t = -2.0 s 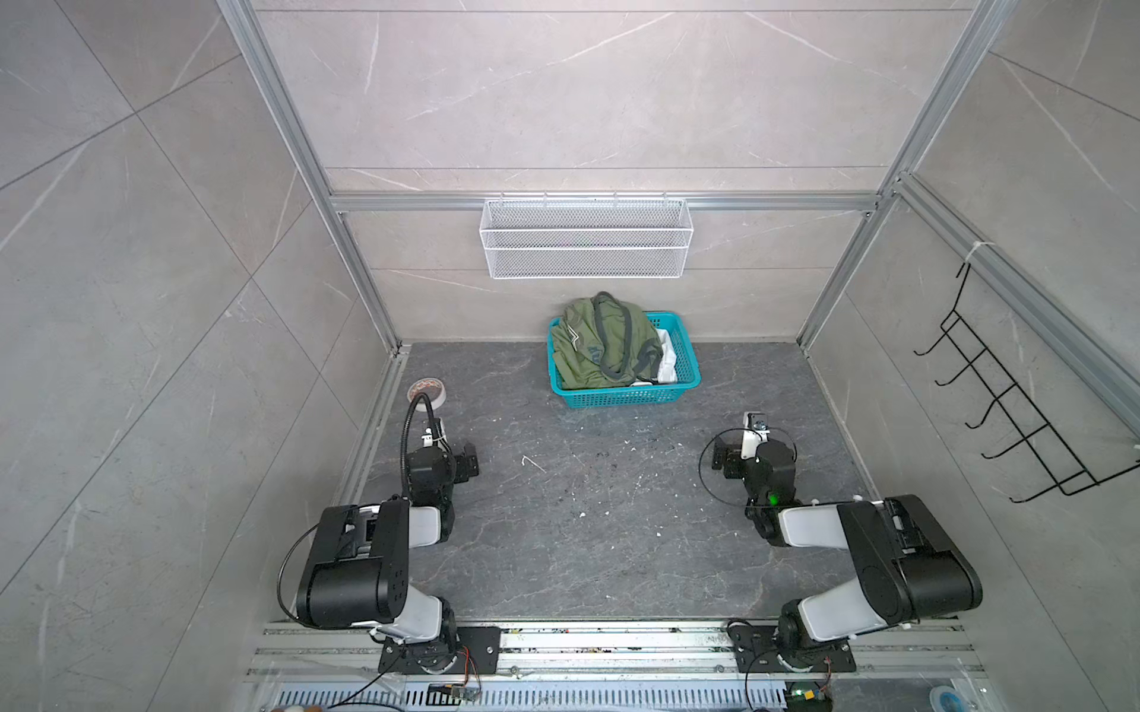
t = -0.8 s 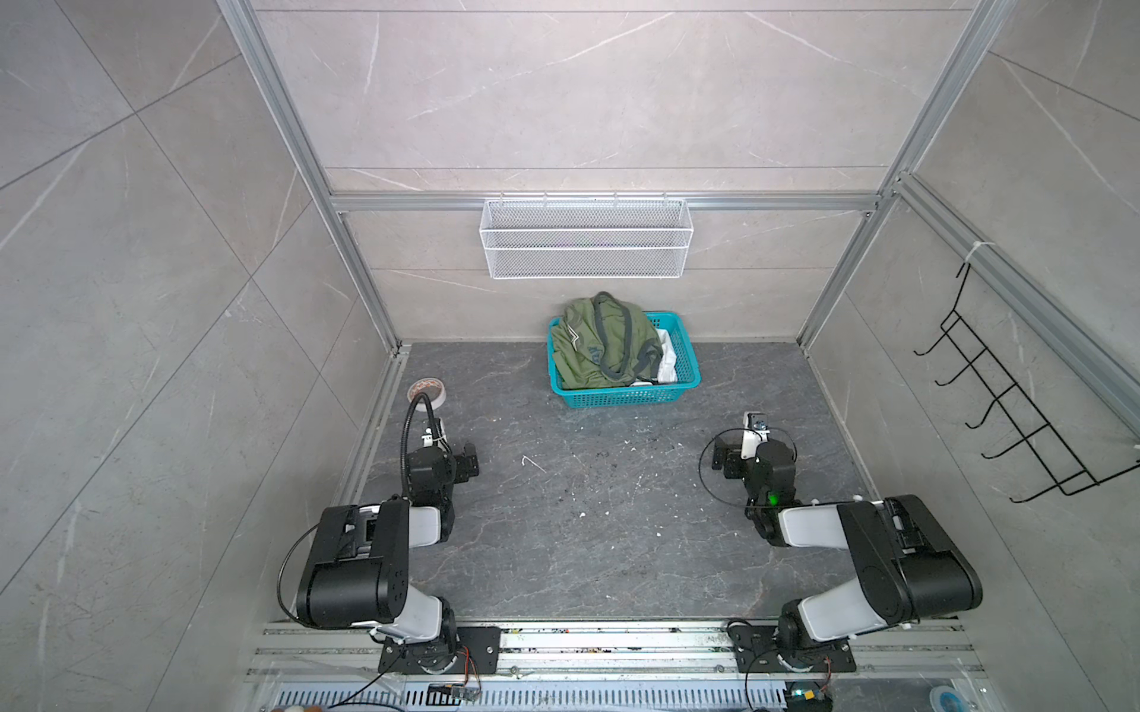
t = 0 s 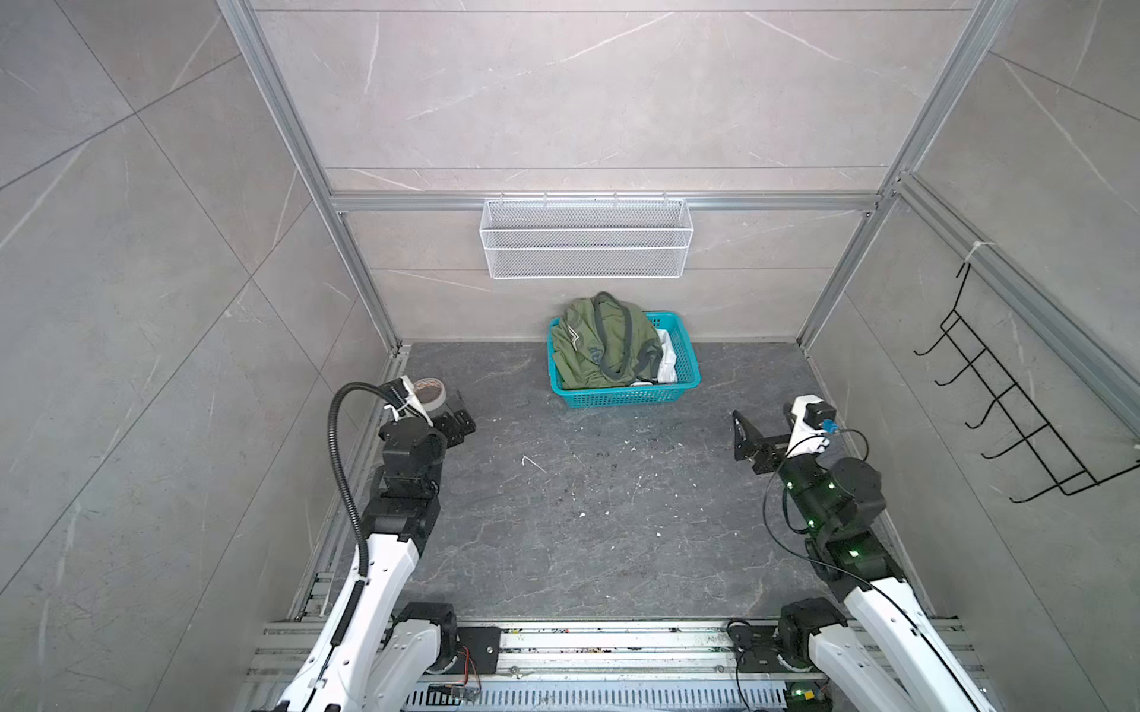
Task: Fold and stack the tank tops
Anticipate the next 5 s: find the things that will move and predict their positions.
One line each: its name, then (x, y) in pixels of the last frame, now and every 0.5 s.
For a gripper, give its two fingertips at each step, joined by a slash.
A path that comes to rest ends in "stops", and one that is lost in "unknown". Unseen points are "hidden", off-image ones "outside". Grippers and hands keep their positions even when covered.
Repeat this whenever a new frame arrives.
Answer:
green tank top: (604, 344) (604, 344) (604, 344) (604, 344) (605, 341) (554, 347) (502, 353) (475, 344) (542, 344) (658, 429) (665, 475)
teal plastic basket: (622, 360) (622, 360) (622, 360) (622, 360) (622, 360) (565, 368) (506, 373) (493, 374) stops
white tank top with dark trim: (629, 360) (629, 360) (629, 360) (629, 360) (629, 360) (573, 370) (517, 375) (503, 374) stops
robot's left gripper: (413, 409)/(459, 392) (474, 446)/(511, 428) (572, 376)/(608, 369) (589, 363)/(620, 359) (590, 368)/(595, 368) (524, 364)/(526, 364) (461, 364)/(464, 363) (460, 326)/(461, 325) (555, 274)/(557, 274) (675, 359)/(677, 360) (597, 472)/(634, 479)
robot's right gripper: (734, 412)/(781, 405) (746, 433)/(789, 445) (732, 443)/(769, 455) (728, 456)/(763, 469) (723, 465)/(758, 477) (718, 469)/(753, 481) (714, 470)/(748, 483) (714, 470)/(748, 483) (719, 471)/(754, 484) (755, 460)/(796, 474) (723, 473)/(761, 484)

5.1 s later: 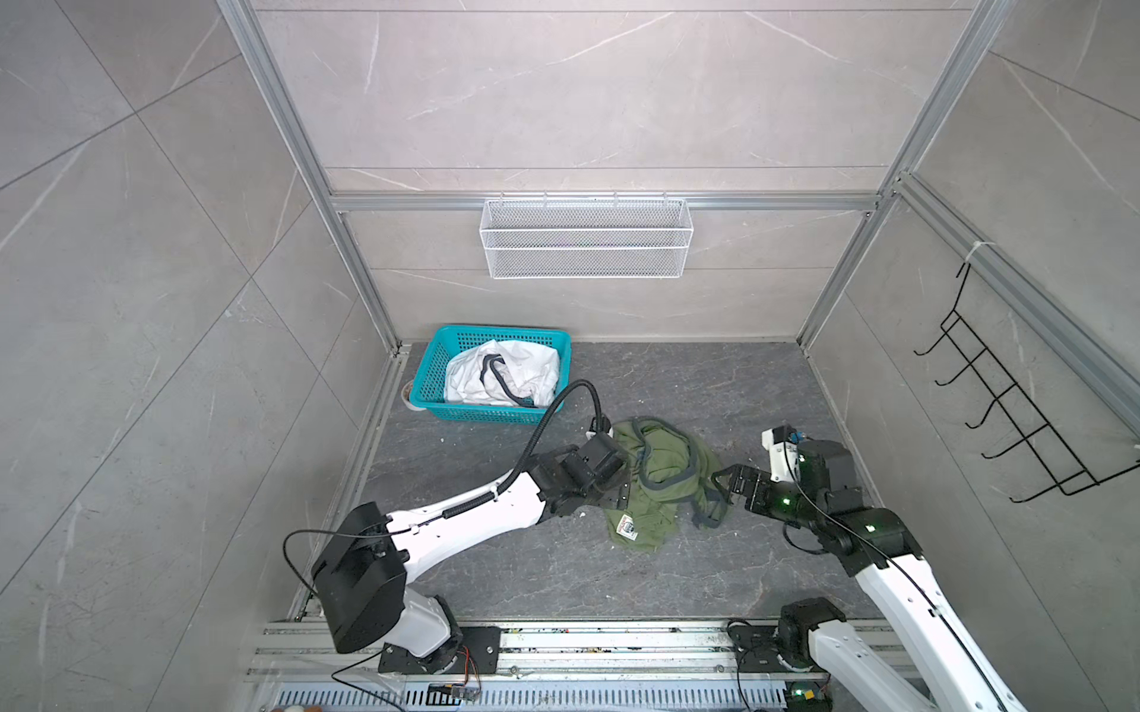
green tank top: (661, 481) (661, 481) (656, 480) (645, 479) (631, 483) (627, 487) (640, 475) (632, 493) stops
robot's left gripper: (591, 479)/(629, 486) (605, 518)/(637, 521) (614, 522)/(621, 522) (575, 483)/(575, 483) (484, 445)/(485, 445) (495, 435)/(496, 435) (508, 408)/(508, 408) (550, 384)/(584, 388) (498, 497)/(537, 494) (506, 562)/(537, 556) (529, 558)/(541, 555)
robot's right gripper: (713, 477)/(748, 488) (652, 500)/(681, 501) (649, 481)/(657, 481) (706, 453)/(708, 453) (800, 434)/(802, 435) (800, 433)/(802, 433) (830, 422)/(832, 422) (737, 408)/(779, 410) (723, 494)/(755, 500) (707, 525)/(727, 534) (692, 535)/(703, 539)

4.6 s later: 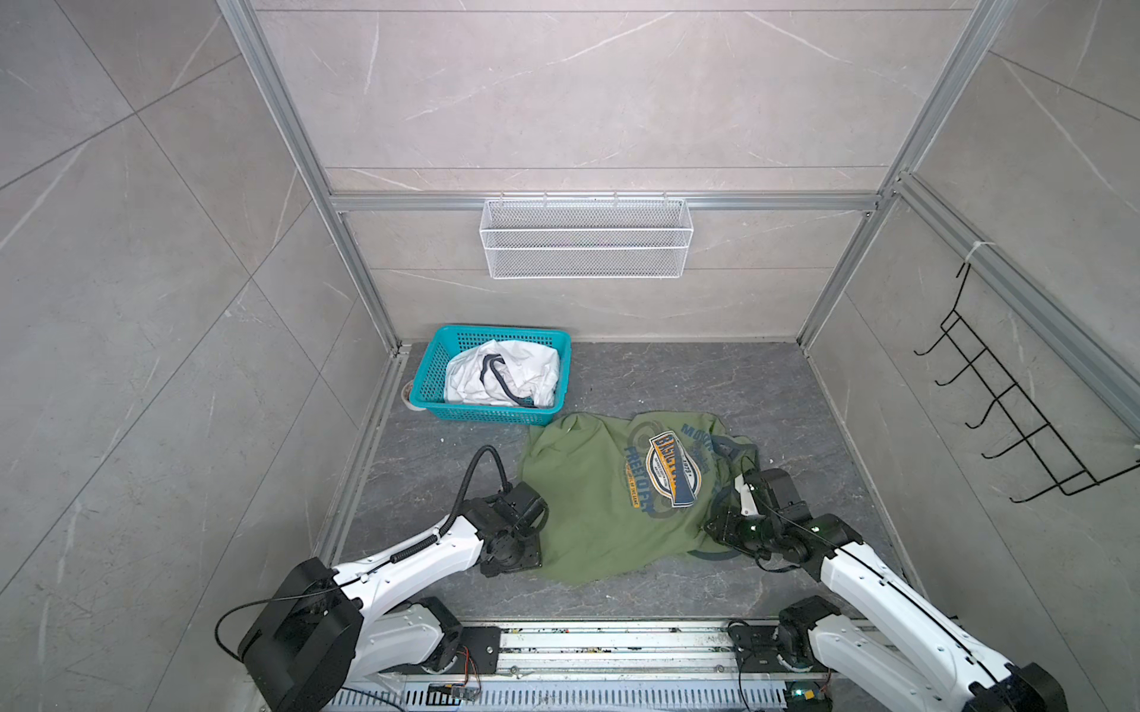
green tank top: (632, 493) (635, 493) (641, 487) (647, 478) (650, 473) (650, 473) (651, 473) (657, 474) (680, 475) stops
robot's left gripper: (511, 563)/(538, 558) (533, 556)/(538, 555) (535, 495)/(535, 495) (535, 439)/(538, 439) (513, 439)/(543, 431) (508, 465)/(538, 457) (509, 465)/(539, 456) (509, 466)/(540, 458) (552, 457)/(581, 455) (564, 465)/(577, 464) (567, 456)/(567, 456)
robot's right gripper: (705, 527)/(722, 535) (696, 535)/(700, 536) (728, 496)/(729, 496) (706, 460)/(709, 460) (715, 455)/(735, 462) (696, 469)/(709, 477) (690, 468)/(695, 471) (707, 469)/(709, 469) (736, 479)/(737, 480) stops

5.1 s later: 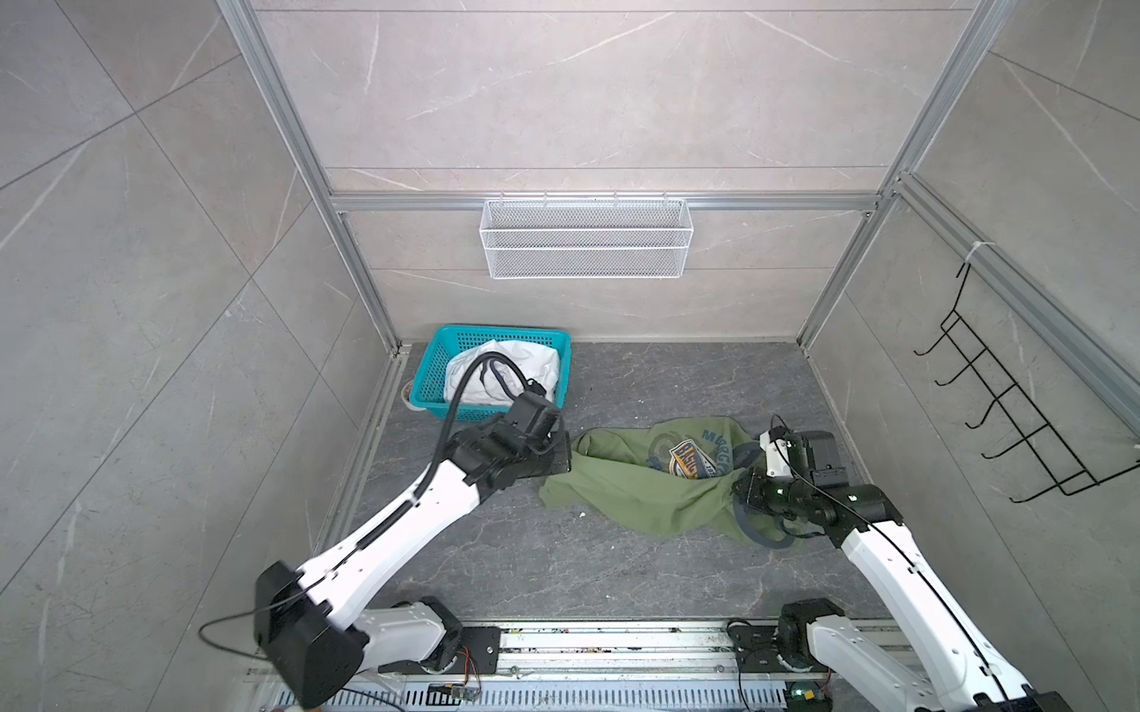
green tank top: (673, 477) (670, 478) (667, 480) (664, 481) (664, 481) (664, 481) (664, 481) (664, 481) (663, 478) (651, 468) (626, 486)
robot's left gripper: (564, 451)/(564, 451) (529, 447)/(529, 447) (529, 443)/(529, 443) (530, 444)/(530, 444) (528, 442)/(528, 442) (526, 435)/(542, 428) (524, 456)/(543, 450) (530, 462)/(544, 457) (536, 454)/(536, 454) (492, 419)/(492, 419) (394, 430)/(395, 430)
robot's right gripper: (734, 487)/(737, 488) (709, 482)/(717, 485) (704, 472)/(716, 476) (704, 474)/(710, 476) (730, 470)/(732, 470) (733, 476)/(734, 476) (733, 476)/(734, 476) (733, 476)/(734, 476) (735, 475)/(736, 475) (757, 444)/(757, 444) (846, 432)/(847, 432)

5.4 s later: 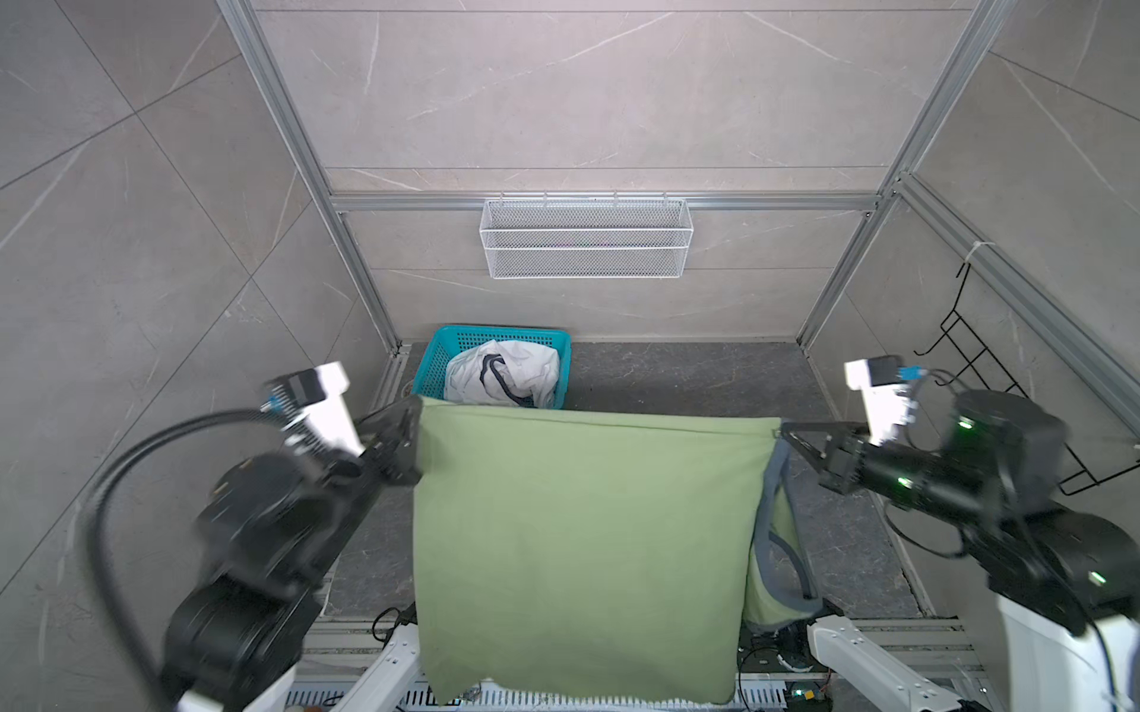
green tank top: (598, 550) (595, 566) (595, 566) (595, 564) (596, 547) (597, 532) (601, 528) (602, 527) (602, 527) (611, 527) (616, 527)
robot's left gripper: (425, 388)/(426, 388) (487, 430)/(487, 430) (483, 428)/(513, 420) (524, 486)/(551, 480) (520, 458)/(545, 451) (518, 461)/(545, 454) (516, 462)/(546, 454) (516, 459)/(548, 452) (513, 473)/(545, 465) (503, 478)/(534, 468) (504, 476)/(535, 466)
robot's right gripper: (781, 426)/(782, 426) (681, 426)/(696, 431) (716, 448)/(742, 455) (732, 506)/(758, 519) (741, 492)/(742, 492) (763, 447)/(765, 447) (753, 431)/(783, 436) (768, 498)/(793, 513) (757, 518)/(766, 525) (793, 506)/(794, 507) (804, 508)/(819, 521)

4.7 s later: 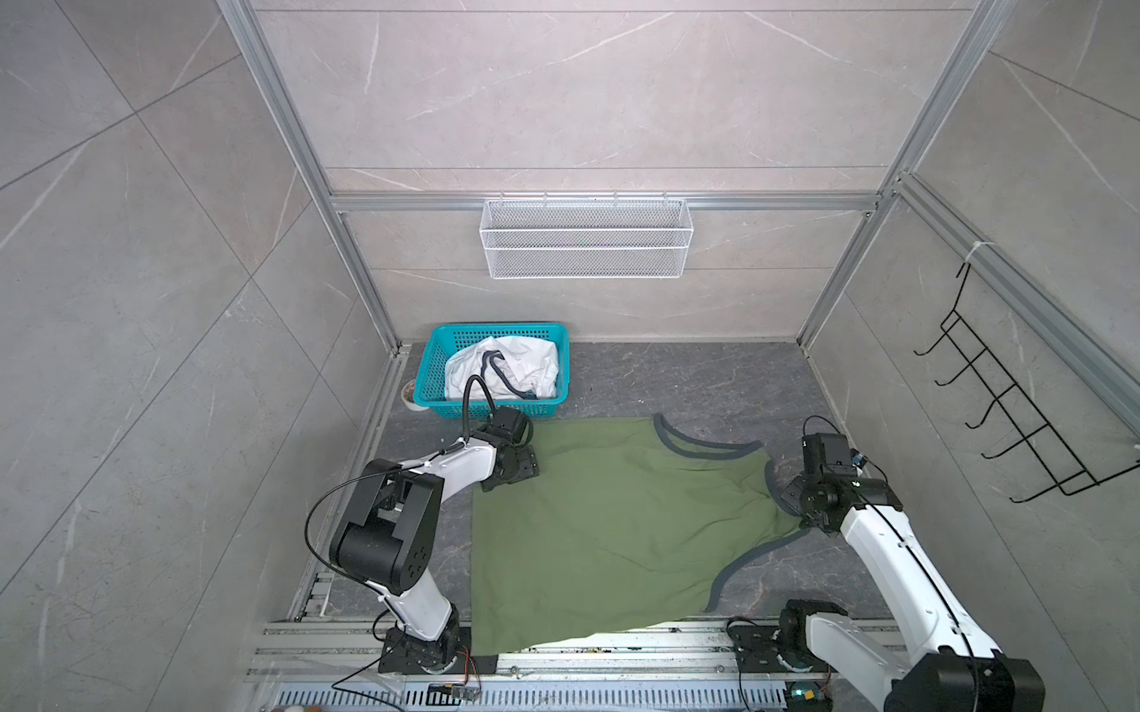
robot's right gripper: (808, 505)/(810, 506) (807, 498)/(830, 518) (749, 441)/(766, 449) (749, 436)/(761, 441) (757, 442)/(760, 443) (753, 443)/(761, 446) (756, 443)/(757, 444) (770, 430)/(771, 430) (740, 421)/(760, 428) (665, 418)/(679, 420) (663, 424)/(670, 424)

